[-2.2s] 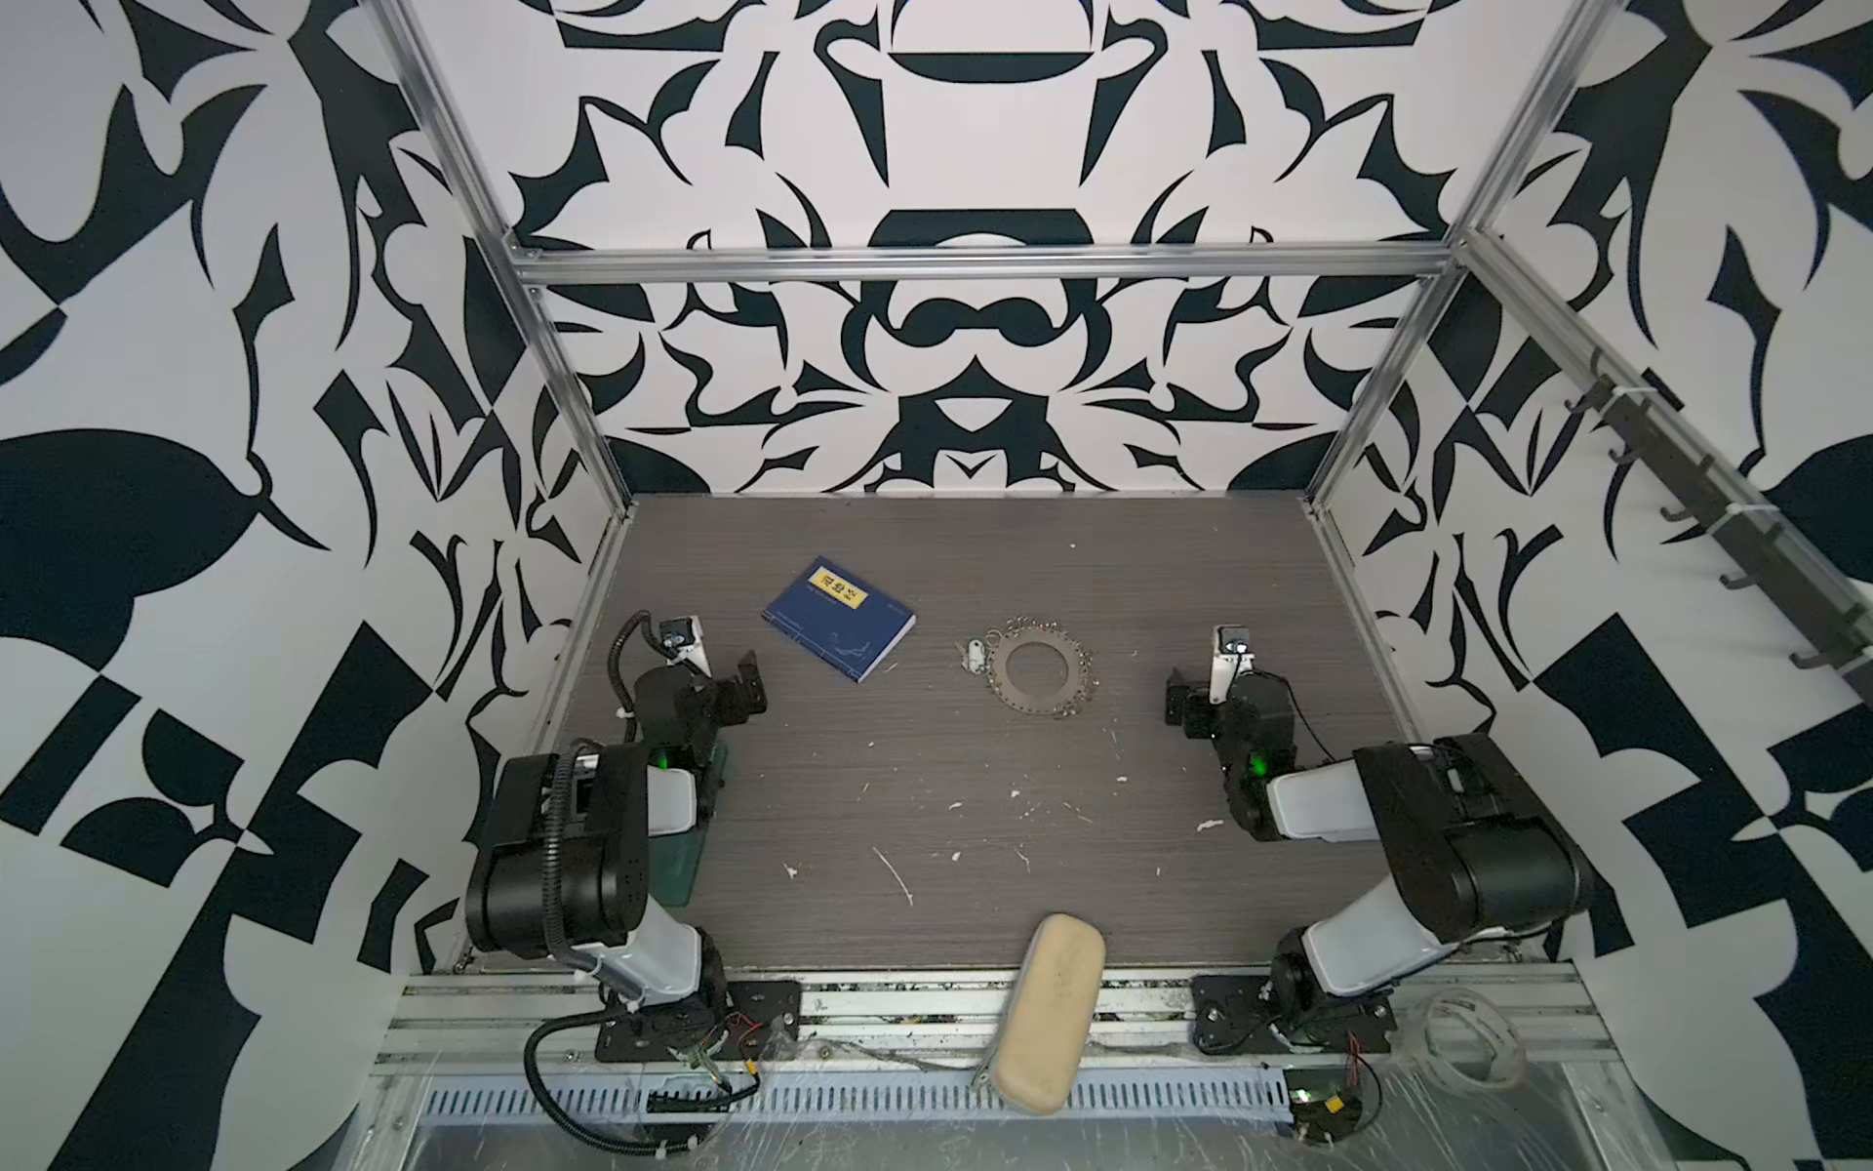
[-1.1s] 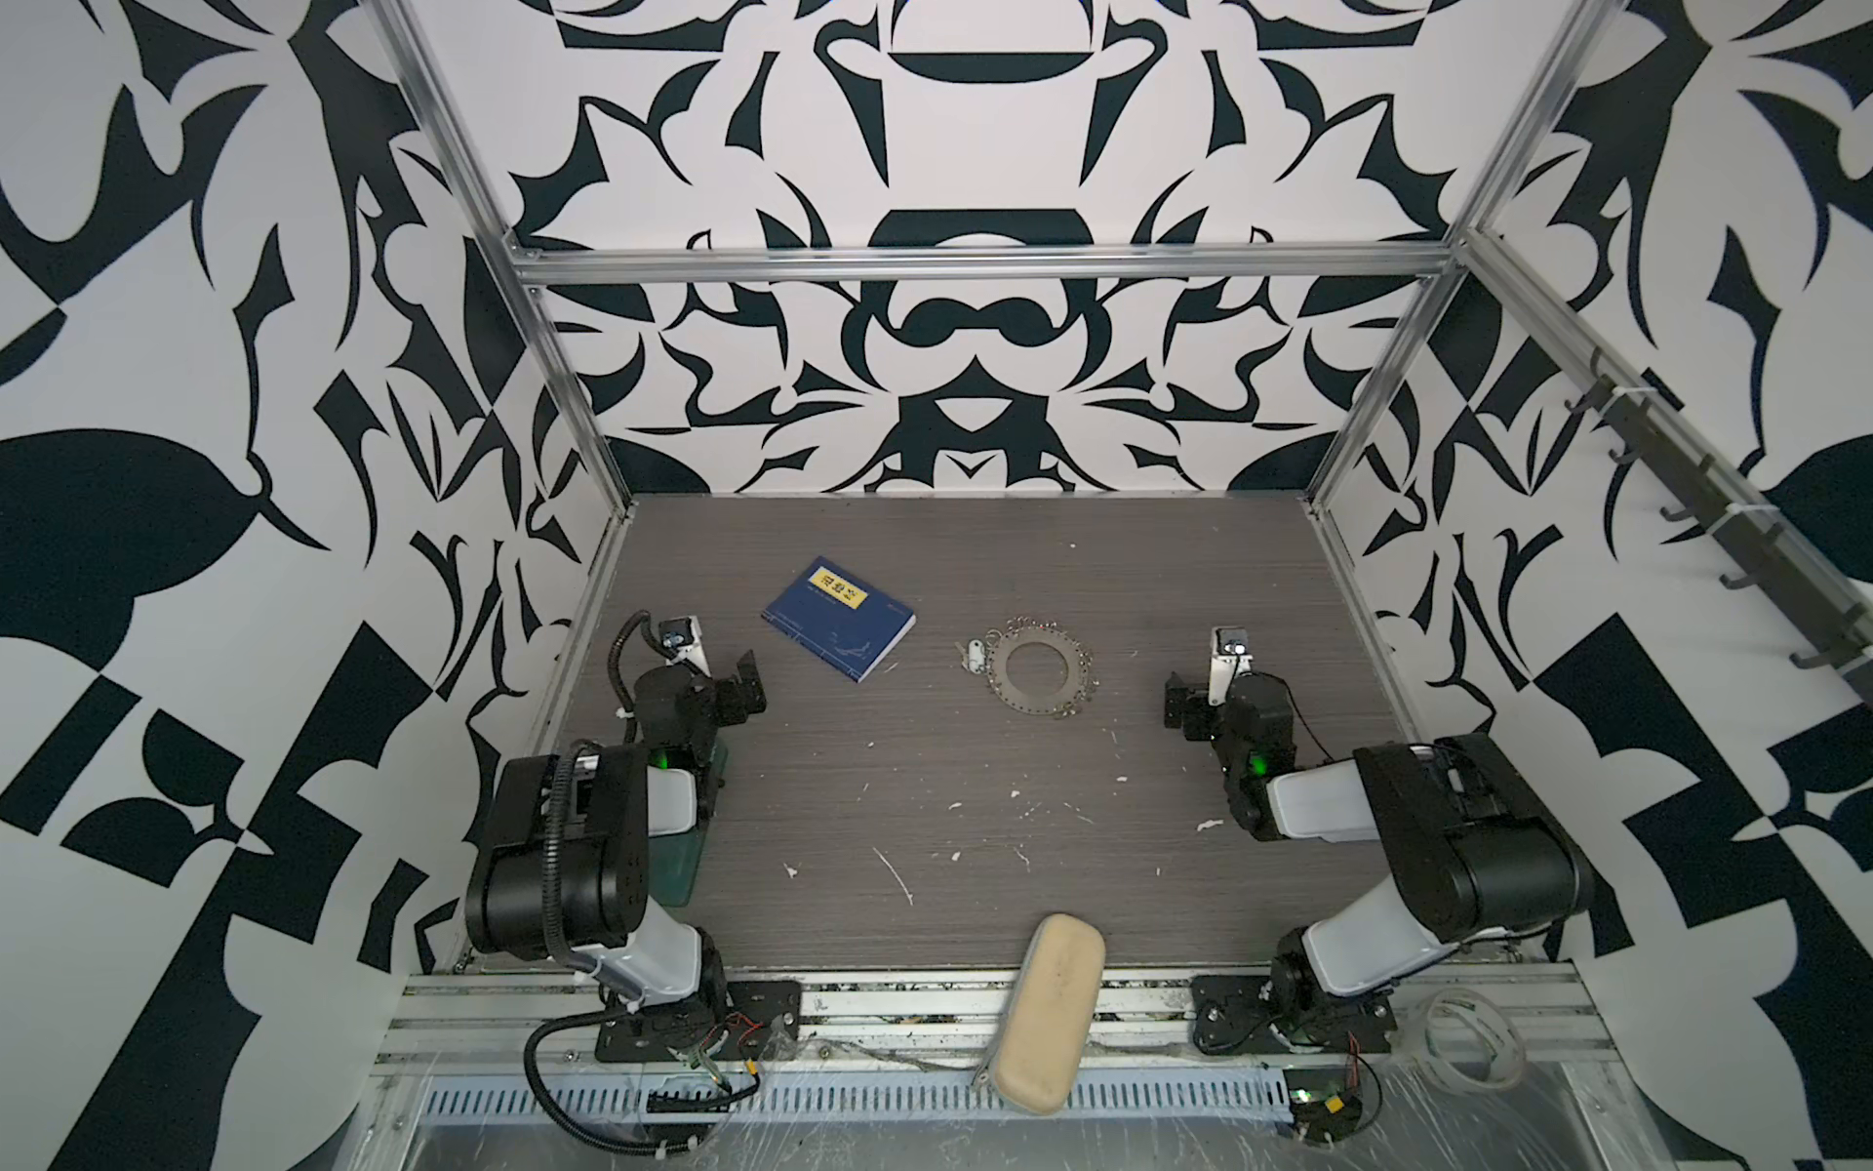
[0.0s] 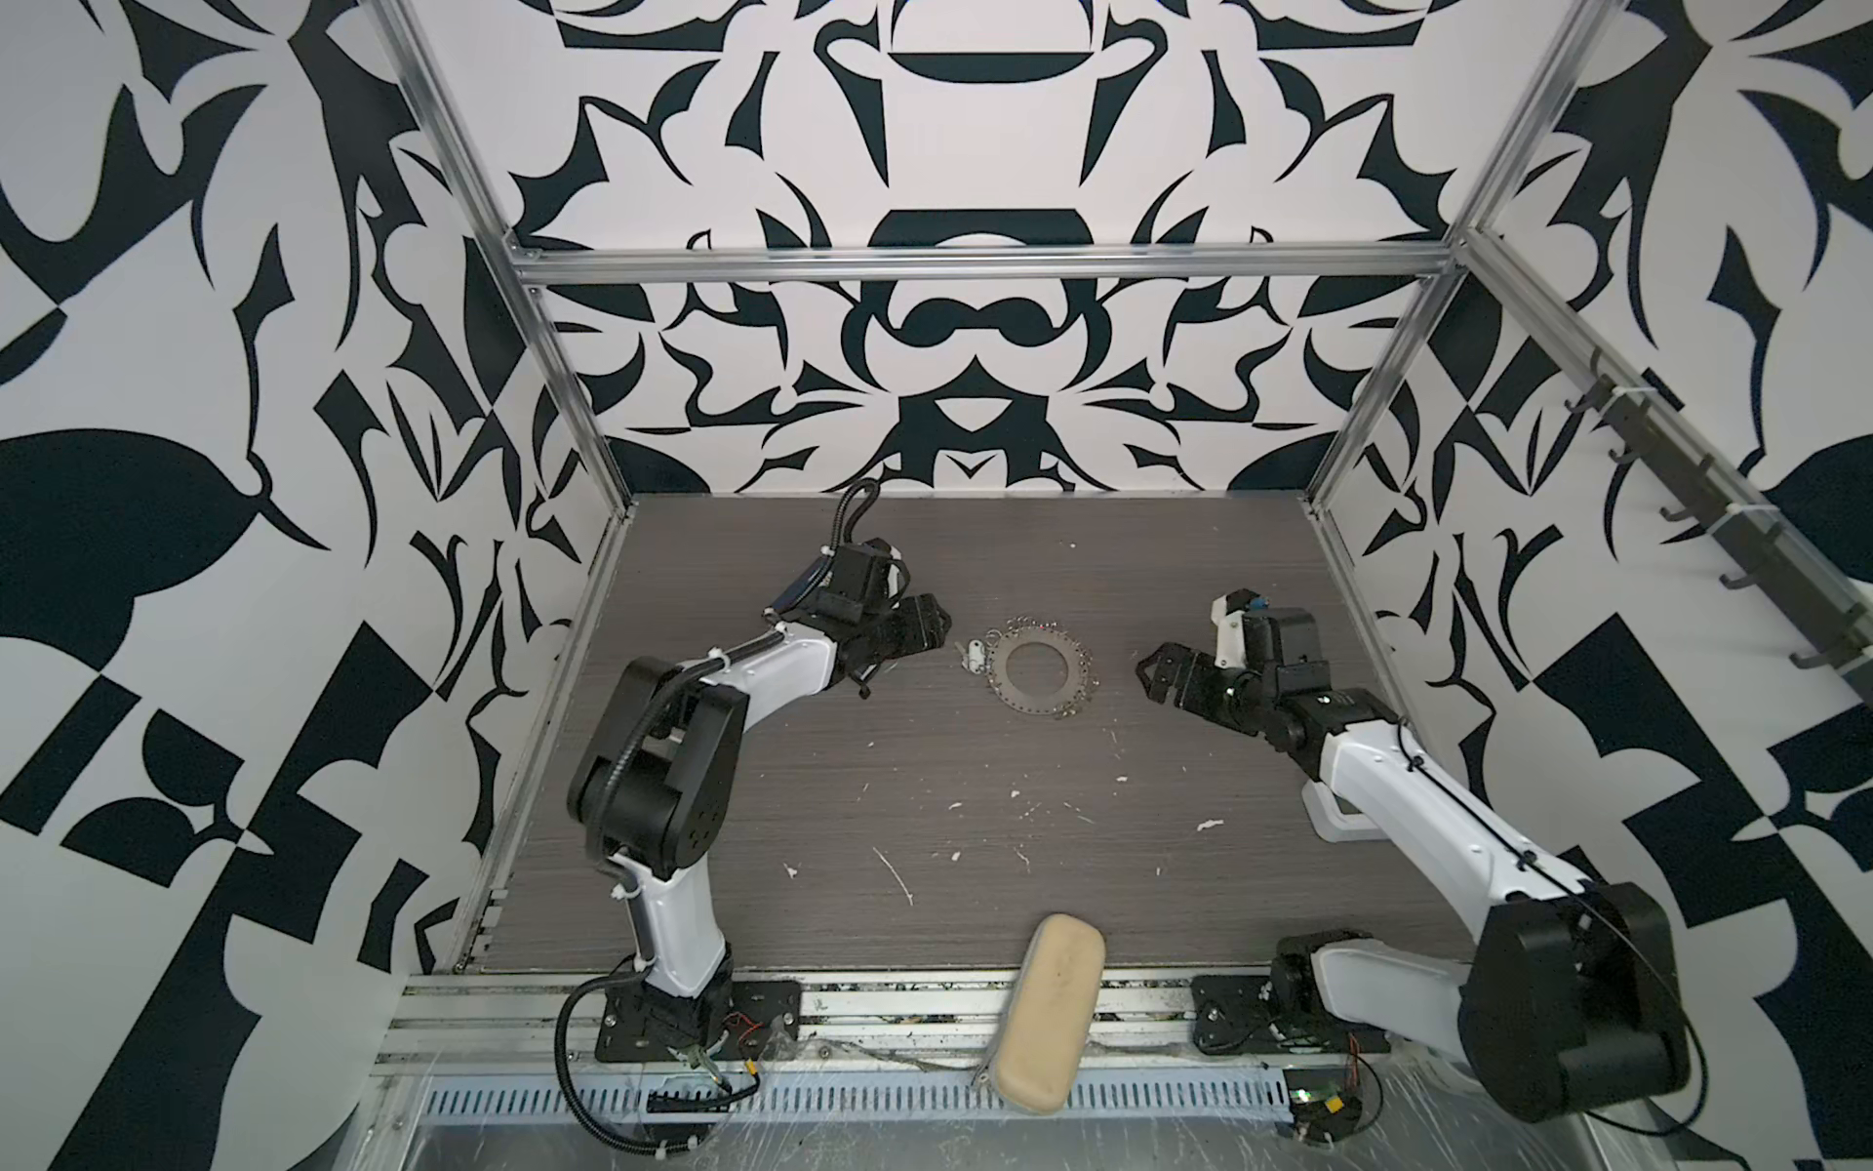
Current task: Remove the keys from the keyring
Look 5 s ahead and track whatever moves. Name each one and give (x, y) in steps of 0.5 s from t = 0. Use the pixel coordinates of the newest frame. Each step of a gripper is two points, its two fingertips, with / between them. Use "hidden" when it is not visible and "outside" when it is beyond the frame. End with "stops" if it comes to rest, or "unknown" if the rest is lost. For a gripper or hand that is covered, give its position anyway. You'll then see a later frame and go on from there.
metal disc with small keyrings: (1036, 667) (1036, 667) (1036, 667) (1036, 667) (1030, 673) (1020, 682) (1024, 700) stops
keys with pale tag: (972, 656) (972, 656) (972, 656) (973, 658) (968, 670) (958, 689) (974, 732) (980, 754) stops
robot's left gripper: (910, 631)/(950, 621) (949, 639)/(975, 631) (962, 643)/(979, 638) (972, 644)/(981, 641) (977, 643)/(979, 643) (959, 663)/(960, 662) (971, 716)/(973, 715) (959, 754)/(979, 747) (923, 727)/(943, 719) (896, 730)/(917, 721) (883, 739)/(904, 731)
robot's right gripper: (1143, 669)/(1205, 693) (1137, 679)/(1198, 705) (1132, 688)/(1192, 714) (1131, 690)/(1191, 716) (1131, 693)/(1191, 718) (1126, 692)/(1184, 719) (1106, 696)/(1161, 726) (1084, 703)/(1140, 728) (1027, 741)/(1062, 751) (980, 735)/(1004, 738) (987, 742)/(1006, 741)

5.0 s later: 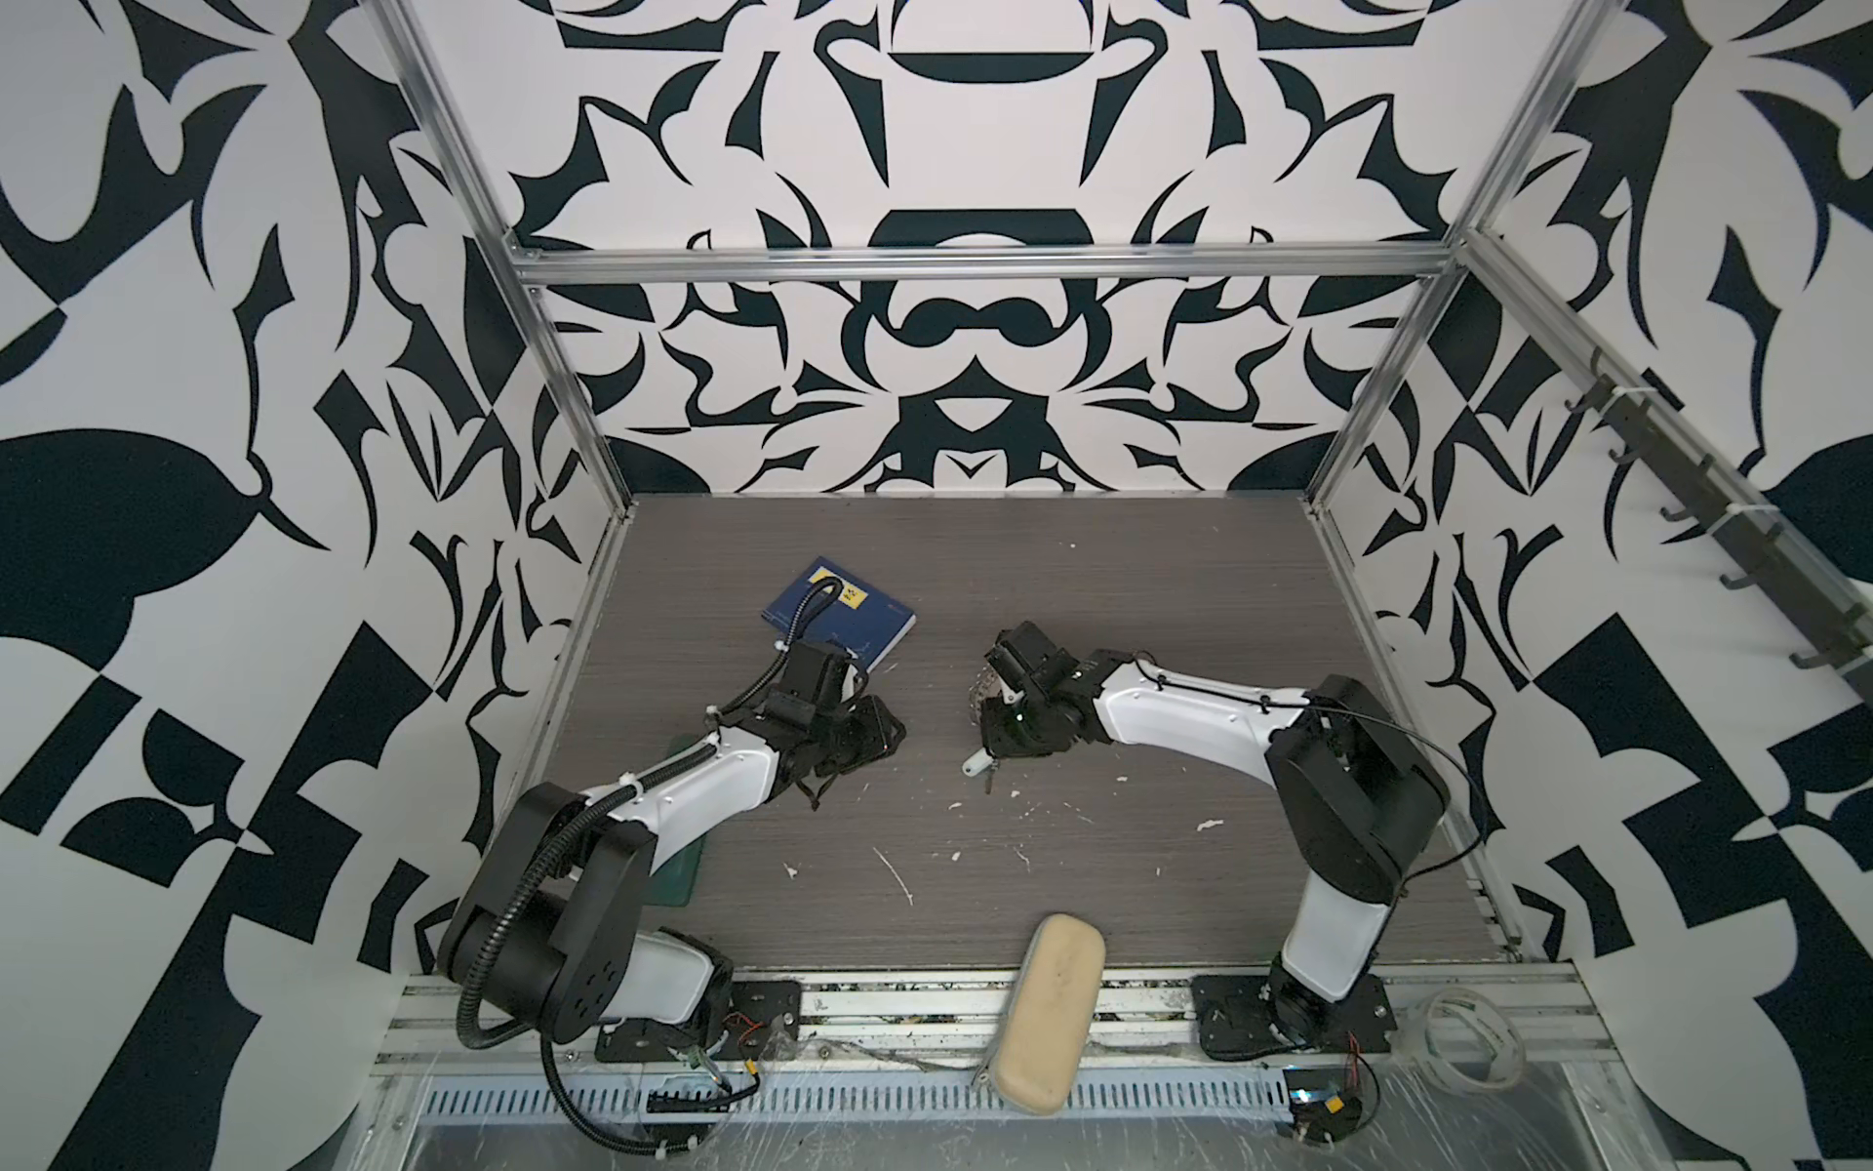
metal disc with small keyrings: (1024, 706) (1024, 706) (1024, 706) (1023, 727) (1021, 764) (1016, 787) (1008, 770) (992, 764) (981, 763) (995, 773) (1001, 771)
keys with pale tag: (980, 764) (979, 766) (976, 765) (999, 750) (1039, 726) (1027, 752) (1008, 738) stops
robot's left gripper: (883, 739)/(904, 731) (881, 744)/(902, 736) (881, 745)/(901, 737) (882, 715)/(900, 711) (893, 654)/(910, 662) (932, 671)/(944, 686) (972, 710)/(977, 735) stops
robot's right gripper: (987, 742)/(1006, 741) (992, 744)/(1001, 744) (996, 749)/(998, 749) (1008, 717)/(1008, 717) (1045, 699)/(1046, 699) (1030, 722)/(1031, 721) (1004, 715)/(1004, 714) stops

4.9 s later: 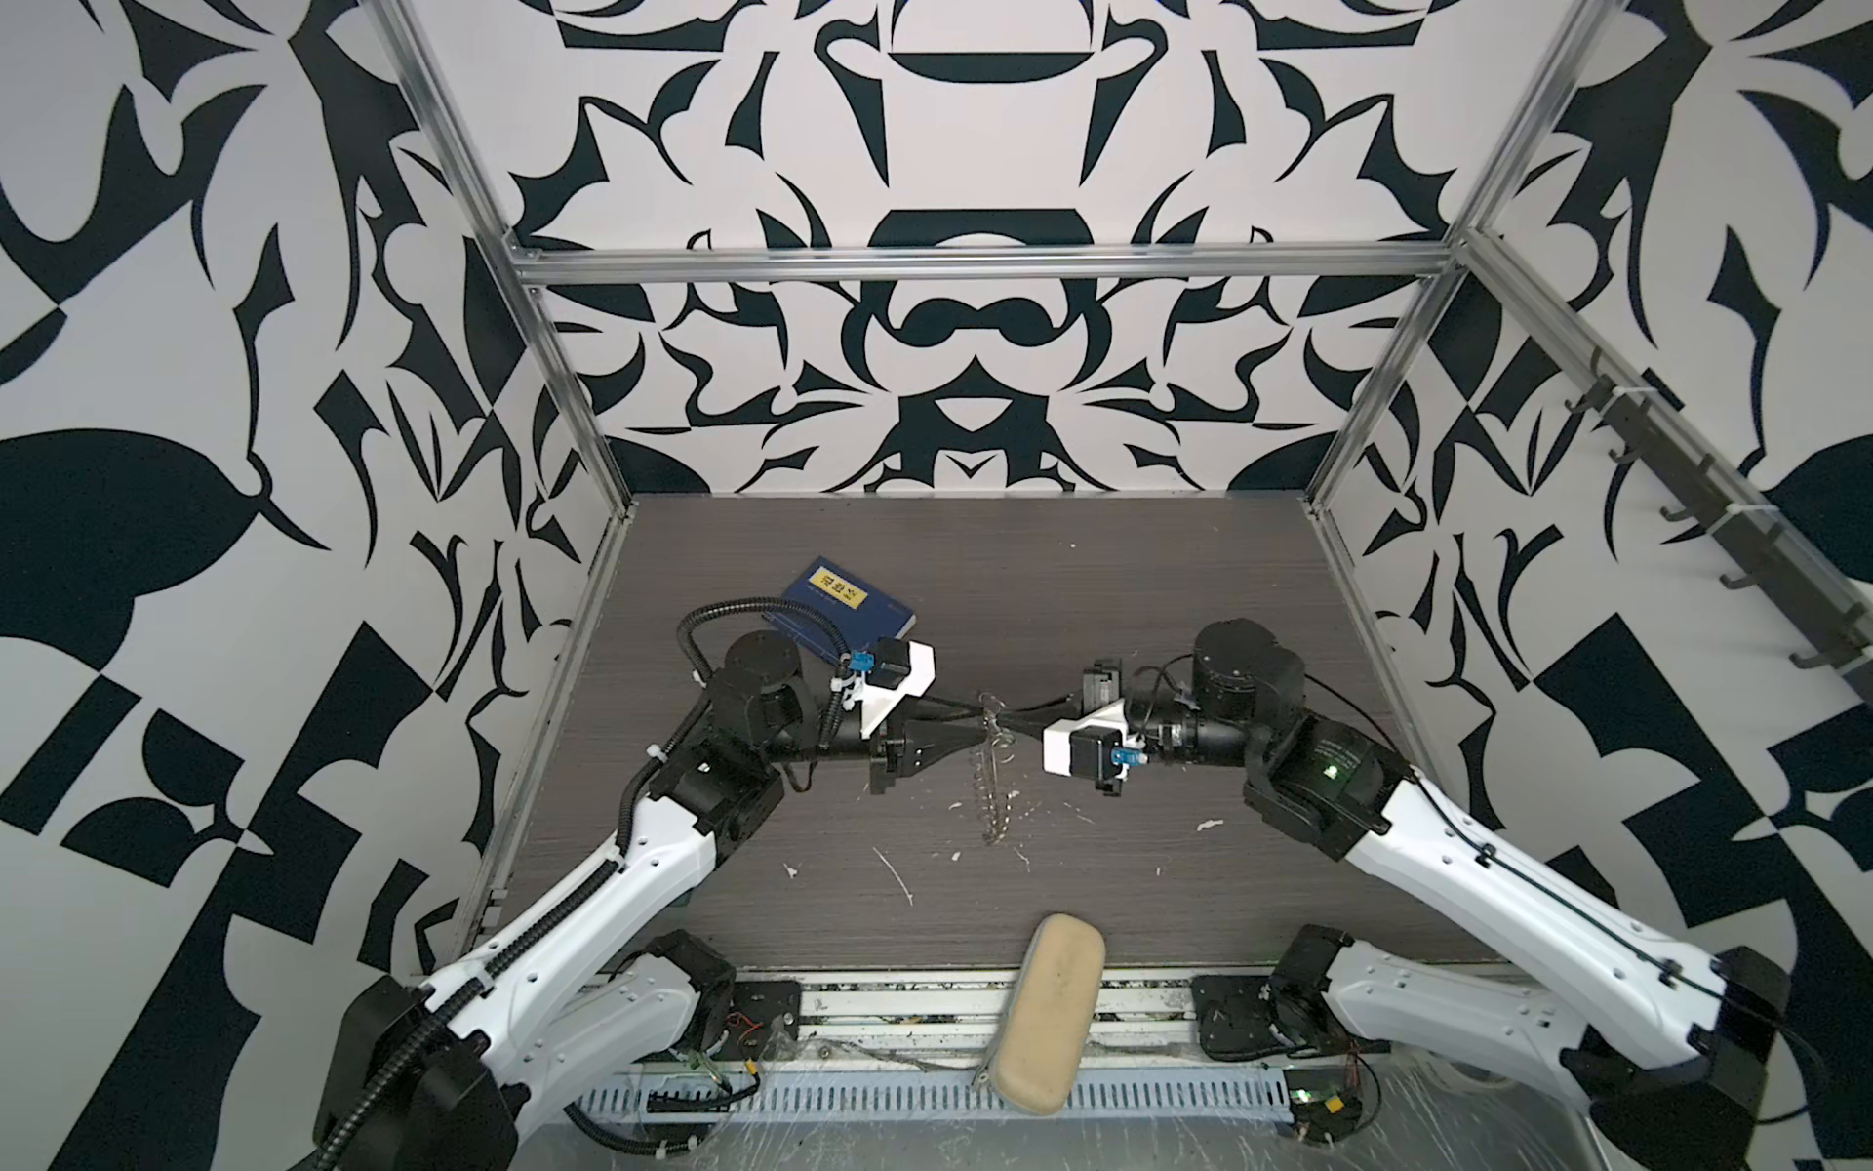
metal disc with small keyrings: (995, 773) (996, 769) (978, 767) (998, 765) (996, 754) (987, 741) (978, 729) (978, 752) stops
robot's left gripper: (983, 709)/(986, 734) (988, 707)/(990, 721) (989, 704)/(991, 723) (989, 703)/(991, 722) (987, 703)/(987, 704) (980, 699)/(980, 700) (968, 684)/(968, 685) (959, 703)/(959, 704) (958, 704)/(958, 705) (953, 701)/(957, 714) (947, 678)/(956, 703)
robot's right gripper: (999, 718)/(999, 717) (1000, 717)/(1000, 716) (999, 717)/(999, 716) (999, 713)/(999, 713) (1002, 706)/(1002, 704) (1015, 712)/(1015, 711) (1014, 721)/(1019, 692) (988, 704)/(995, 677) (964, 706)/(967, 686) (963, 701)/(963, 700) (985, 690)/(985, 690)

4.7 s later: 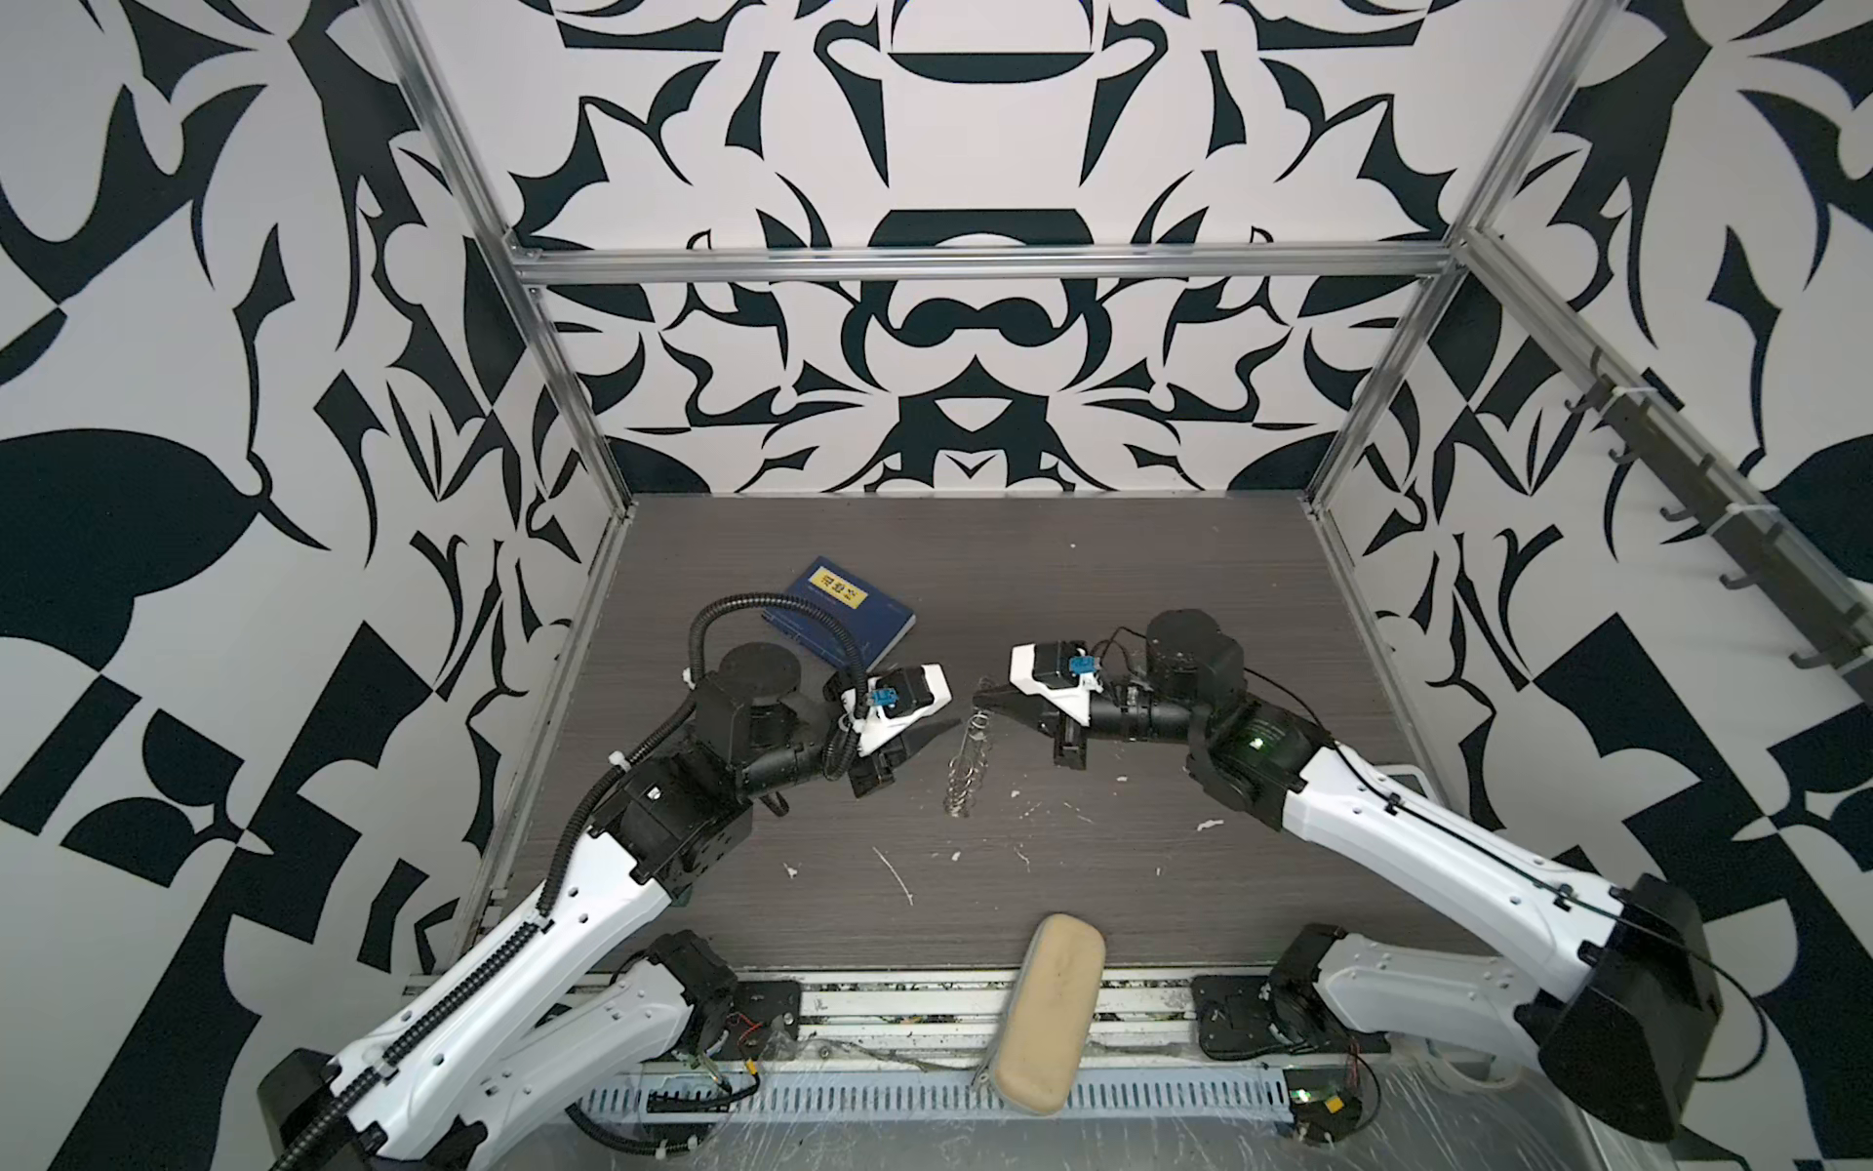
metal disc with small keyrings: (969, 761) (966, 739) (969, 727) (972, 727) (964, 744) (950, 755) (943, 767) (946, 771) (951, 759) (952, 741) (943, 720)

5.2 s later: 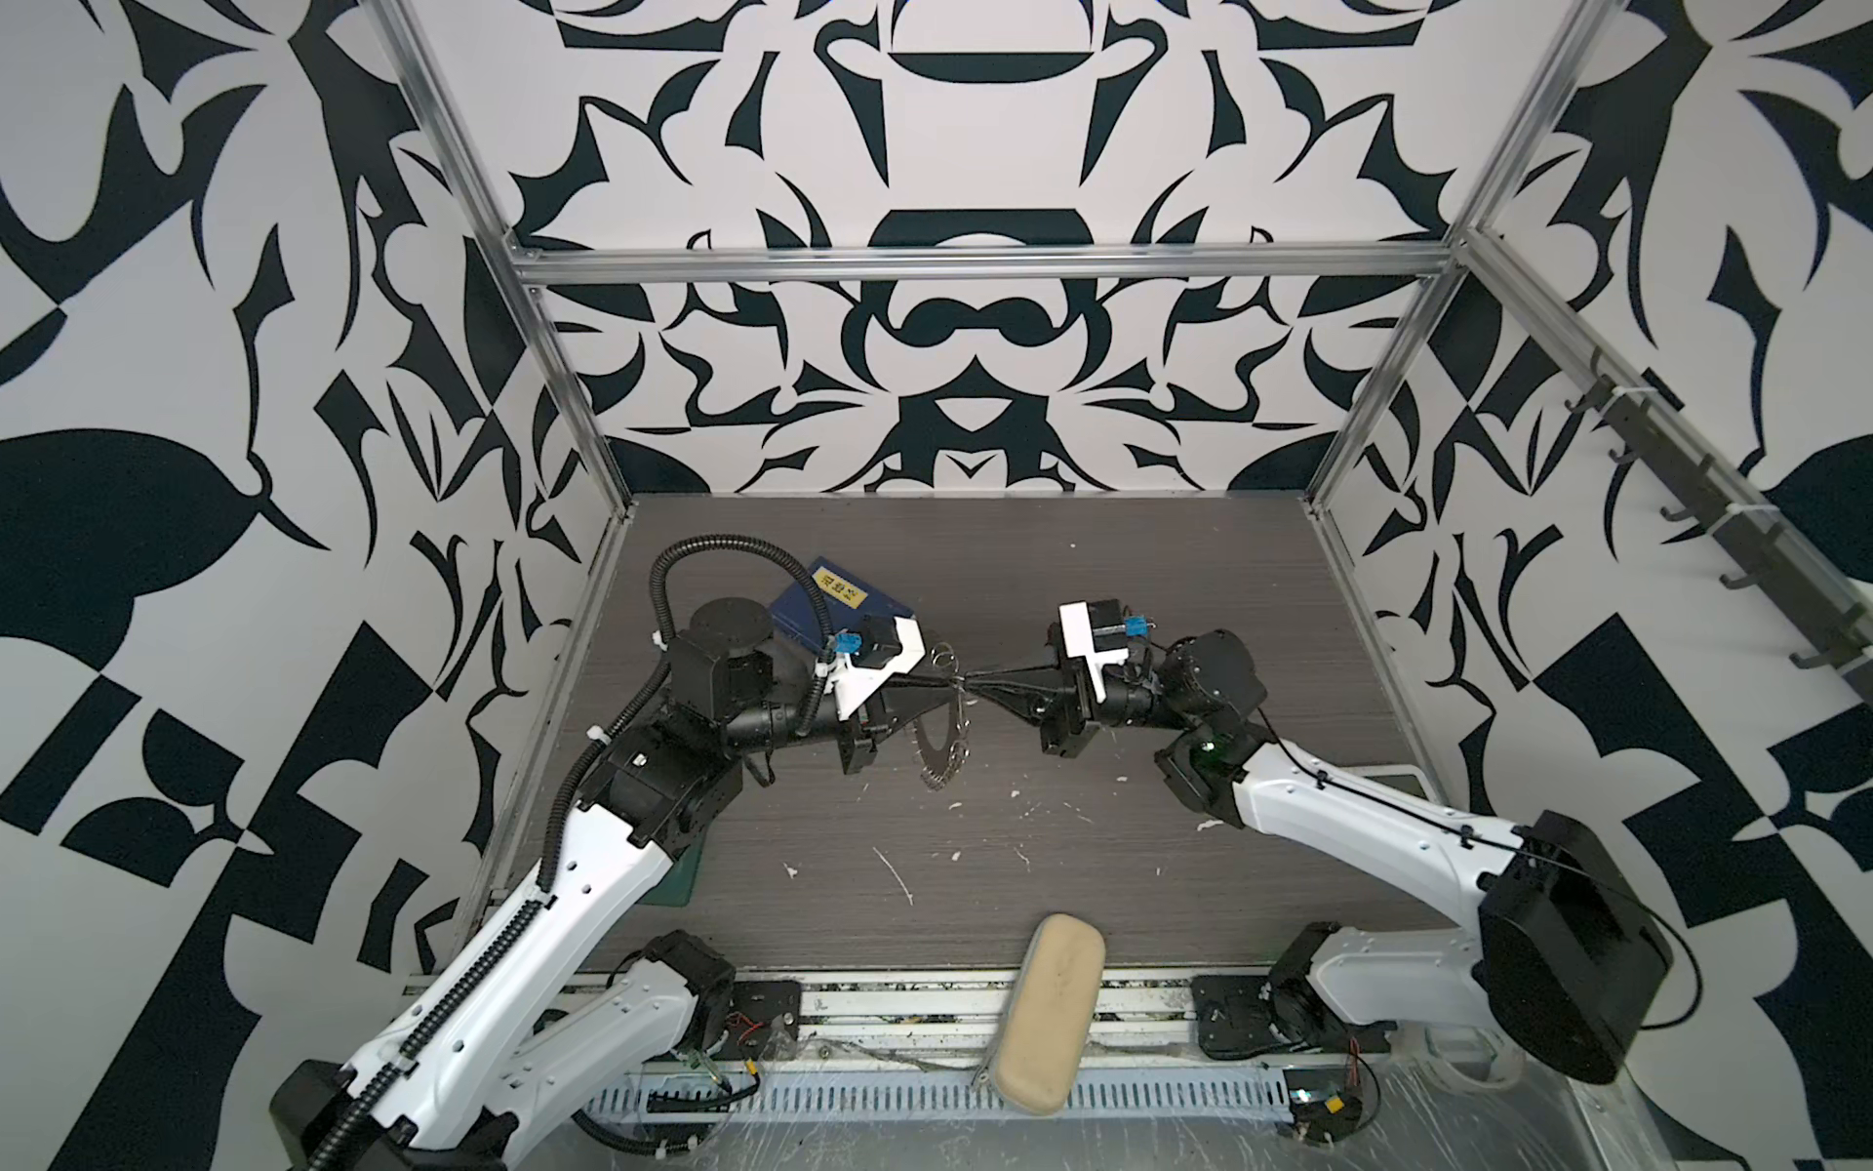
metal disc with small keyrings: (939, 717) (948, 723) (934, 732) (933, 766) (919, 753) (922, 758) (927, 761) (932, 753) (937, 742) (942, 732) (910, 761)
keys with pale tag: (957, 708) (960, 711) (945, 703) (930, 724) (927, 728) (925, 741) (927, 738) (933, 728) (939, 715) (945, 703) (910, 714)
robot's left gripper: (954, 683)/(958, 695) (953, 692)/(953, 693) (932, 696)/(932, 697) (919, 716)/(919, 717) (917, 725)/(917, 726) (918, 727)/(918, 728) (909, 695)/(918, 724) (919, 676)/(928, 701) (938, 670)/(942, 685) (940, 680)/(940, 681) (913, 710)/(913, 711)
robot's right gripper: (966, 680)/(966, 679) (969, 697)/(968, 668) (996, 701)/(998, 659) (965, 701)/(967, 669) (938, 725)/(936, 697) (926, 720)/(925, 715) (928, 713)/(928, 712) (945, 678)/(945, 677) (954, 664)/(954, 663) (949, 675)/(949, 664) (949, 698)/(949, 677)

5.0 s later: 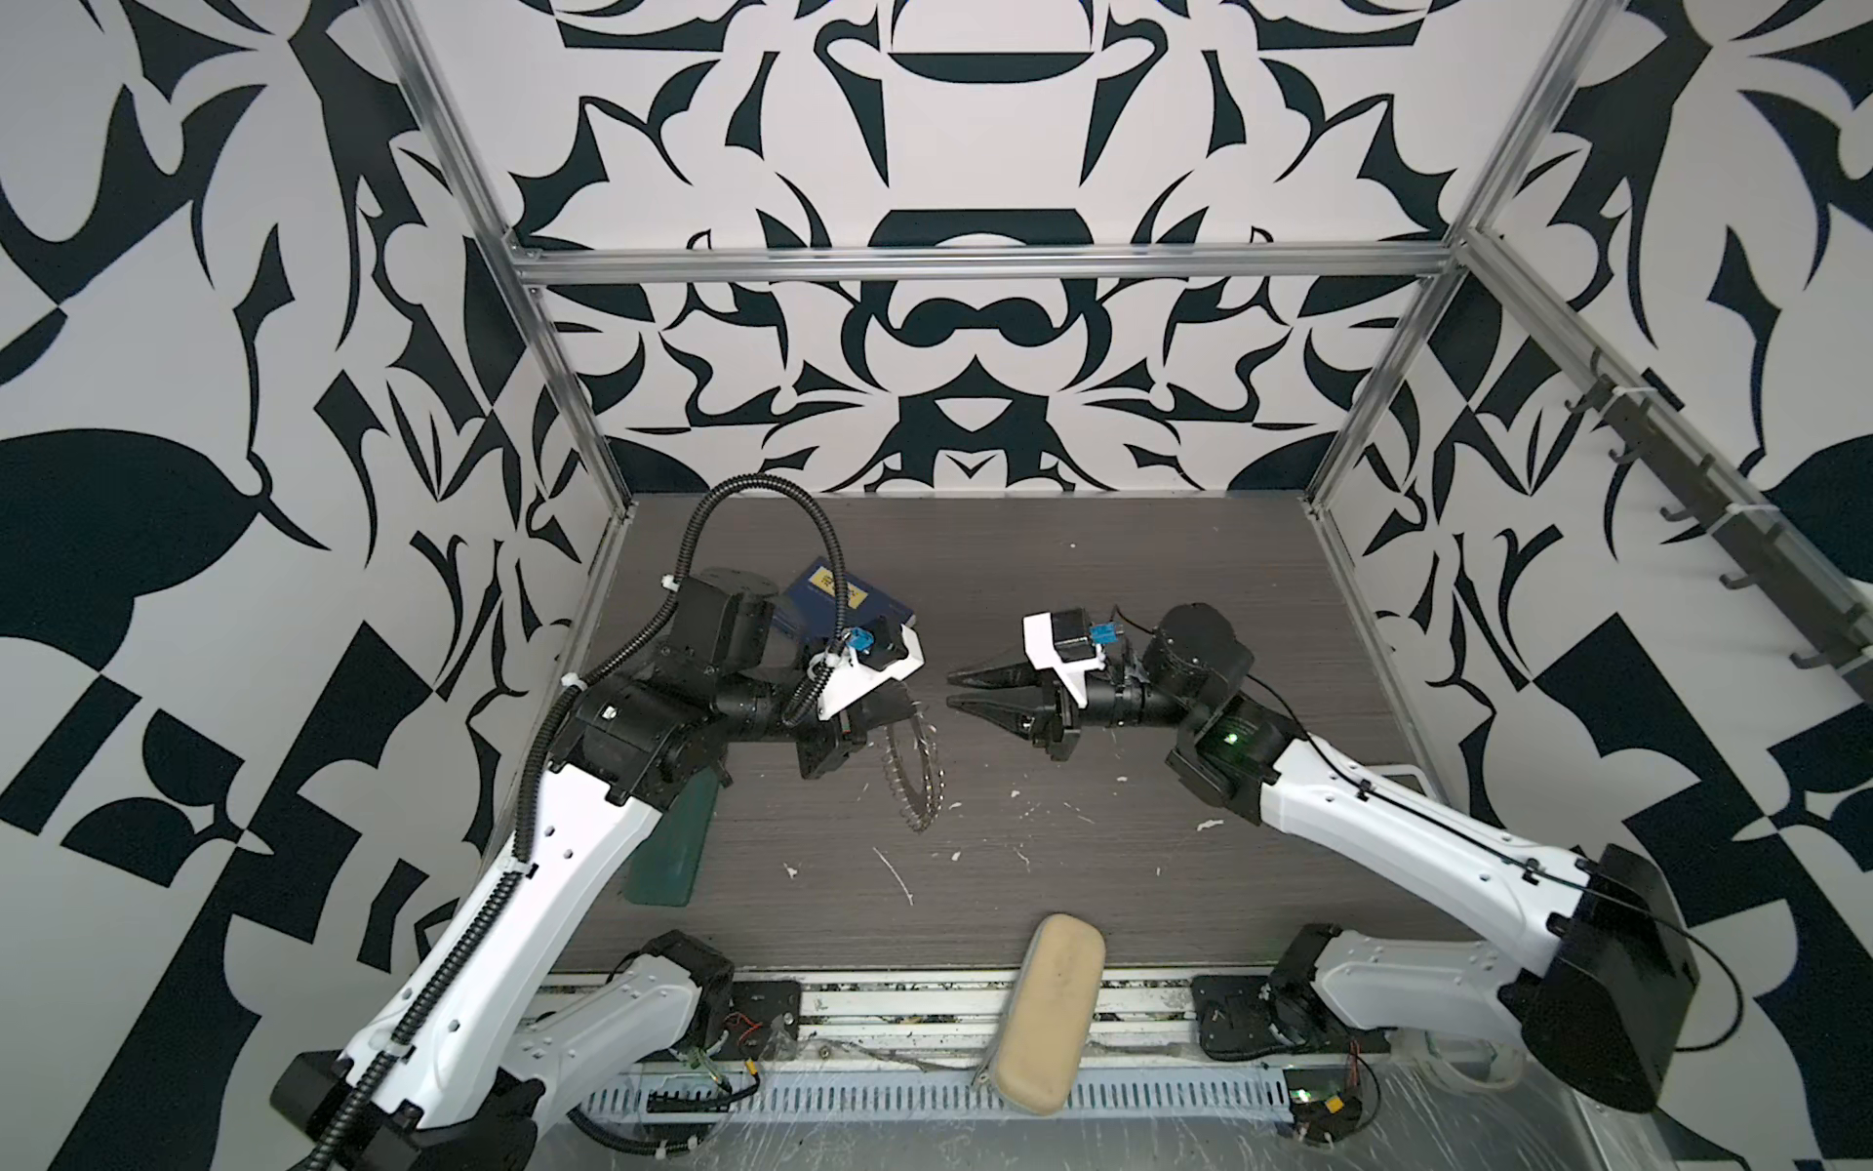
metal disc with small keyrings: (910, 761) (925, 776) (931, 782) (934, 761) (937, 741) (934, 711) stops
keys with pale tag: (910, 714) (919, 738) (928, 749) (931, 728) (934, 707) (936, 682) stops
robot's left gripper: (913, 710)/(913, 711) (916, 729)/(916, 730) (919, 732)/(919, 733) (919, 726)/(921, 741) (902, 674)/(916, 722) (918, 657)/(925, 689) (923, 643)/(927, 665) stops
robot's right gripper: (949, 698)/(949, 677) (933, 724)/(931, 703) (928, 731)/(925, 716) (922, 729)/(922, 728) (932, 705)/(932, 705) (945, 654)/(945, 653) stops

